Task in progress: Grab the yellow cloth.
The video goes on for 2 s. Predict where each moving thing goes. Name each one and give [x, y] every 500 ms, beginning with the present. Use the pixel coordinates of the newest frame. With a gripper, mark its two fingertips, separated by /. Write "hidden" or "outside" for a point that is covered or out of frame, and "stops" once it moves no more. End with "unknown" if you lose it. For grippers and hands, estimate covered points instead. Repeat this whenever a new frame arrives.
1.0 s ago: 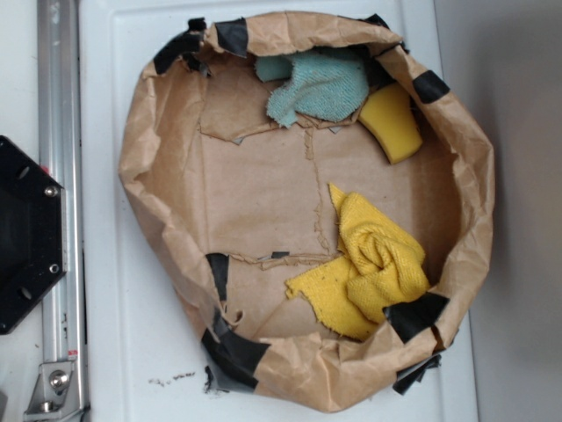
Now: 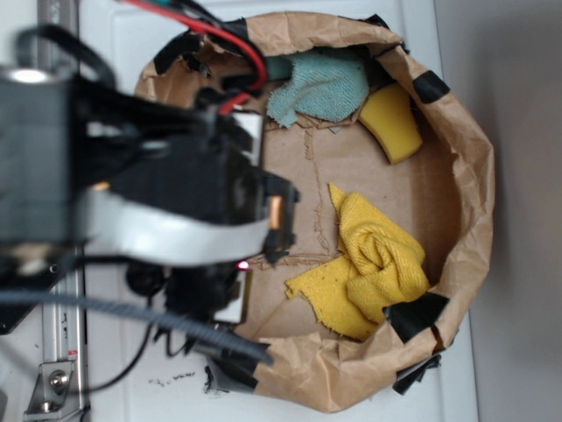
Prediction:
black robot gripper: [248, 139]/[233, 297] [325, 149]/[305, 268] [397, 192]/[376, 294] [381, 222]/[364, 299] [364, 242]/[356, 273]

